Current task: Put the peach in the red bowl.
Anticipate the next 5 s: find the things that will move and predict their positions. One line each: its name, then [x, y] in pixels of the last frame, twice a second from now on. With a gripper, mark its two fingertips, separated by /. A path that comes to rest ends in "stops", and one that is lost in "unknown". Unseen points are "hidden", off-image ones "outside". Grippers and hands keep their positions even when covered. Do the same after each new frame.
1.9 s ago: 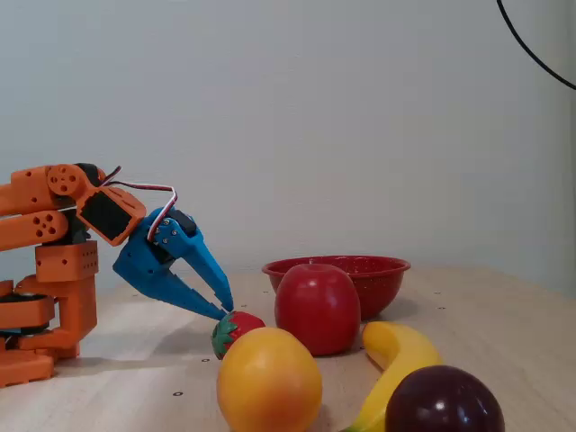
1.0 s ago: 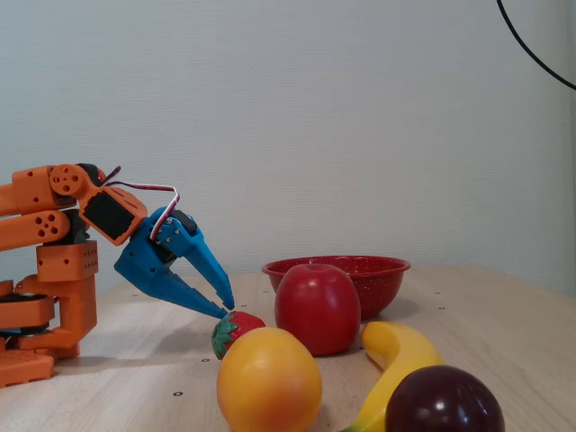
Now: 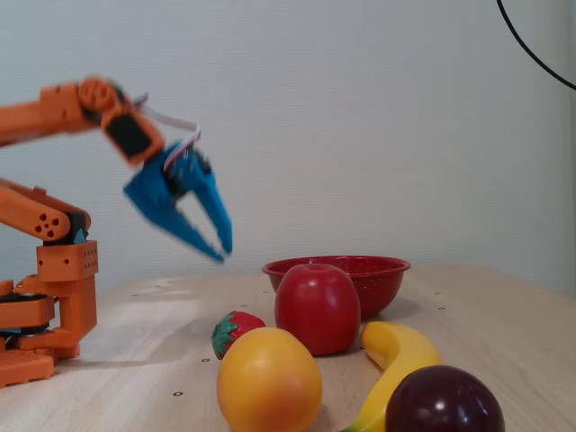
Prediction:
blue robot gripper: [222, 262]/[229, 252] [232, 173]/[239, 165] [256, 183]/[266, 174] [265, 236]/[352, 208] [204, 300]/[360, 247] [170, 369]/[346, 310] [177, 409]/[357, 337] [189, 428]/[367, 347] [198, 429]/[373, 348] [206, 430]/[380, 348] [207, 430]/[380, 349]

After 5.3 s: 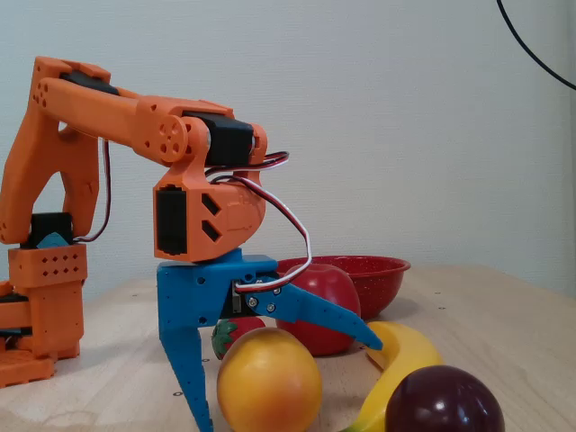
yellow-orange peach: [269, 382] [269, 382] [260, 382] [267, 382] [253, 319] [272, 235] [301, 150] [323, 210] [337, 254] [346, 279] [345, 280]
blue robot gripper: [208, 430]/[381, 349] [208, 430]/[370, 364] [209, 430]/[341, 399] [217, 430]/[338, 391] [201, 354]/[323, 334] [236, 269]/[329, 239] [284, 186]/[341, 138] [307, 240]/[356, 203] [312, 265]/[364, 231] [310, 267]/[363, 235] [295, 239]/[329, 216]

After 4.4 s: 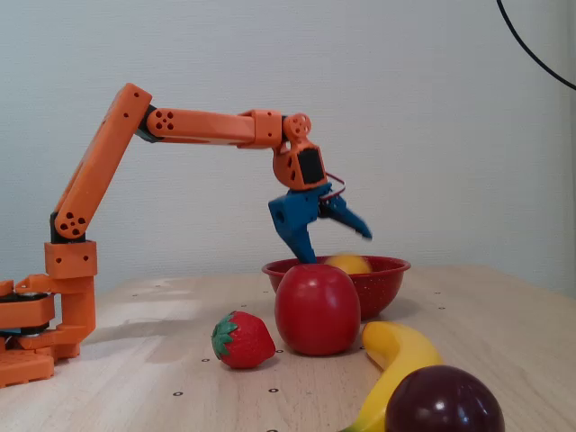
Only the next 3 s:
yellow-orange peach: [347, 279] [345, 280] [344, 281] [341, 282] [336, 282] [331, 282] [328, 283]
blue robot gripper: [313, 273]/[370, 239] [298, 245]/[336, 220] [283, 217]/[301, 202] [268, 215]/[274, 206] [252, 254]/[259, 245] [236, 293]/[243, 284] [227, 317]/[233, 308]

